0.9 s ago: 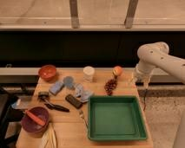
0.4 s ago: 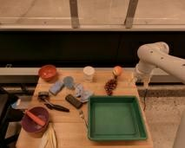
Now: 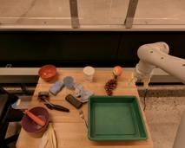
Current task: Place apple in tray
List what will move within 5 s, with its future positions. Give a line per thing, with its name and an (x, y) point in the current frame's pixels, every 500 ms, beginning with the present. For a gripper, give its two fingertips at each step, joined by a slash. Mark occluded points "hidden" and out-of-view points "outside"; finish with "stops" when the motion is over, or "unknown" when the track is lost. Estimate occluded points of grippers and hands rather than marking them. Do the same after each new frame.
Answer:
robot's right gripper: (130, 84)/(147, 86) (130, 84)/(147, 86) (130, 84)/(147, 86) (127, 82)/(143, 82) (115, 74)/(130, 72) (114, 71)/(128, 70) (114, 72)/(128, 70) (115, 70)/(129, 69) (113, 71)/(126, 70) (111, 72)/(123, 71) (115, 72)/(120, 72)

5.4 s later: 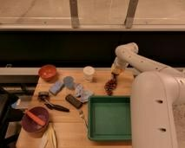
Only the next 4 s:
red-yellow apple: (117, 70) (118, 72) (119, 75) (119, 82) (118, 87) (117, 94) (115, 104) (112, 115) (112, 116)
robot's right gripper: (118, 71)/(119, 71) (119, 68)/(120, 67) (118, 73)/(119, 73) (119, 83)/(120, 83) (118, 89)/(119, 89) (117, 92)/(118, 91) (113, 109)/(114, 109) (107, 118)/(117, 117) (104, 115)/(122, 114)

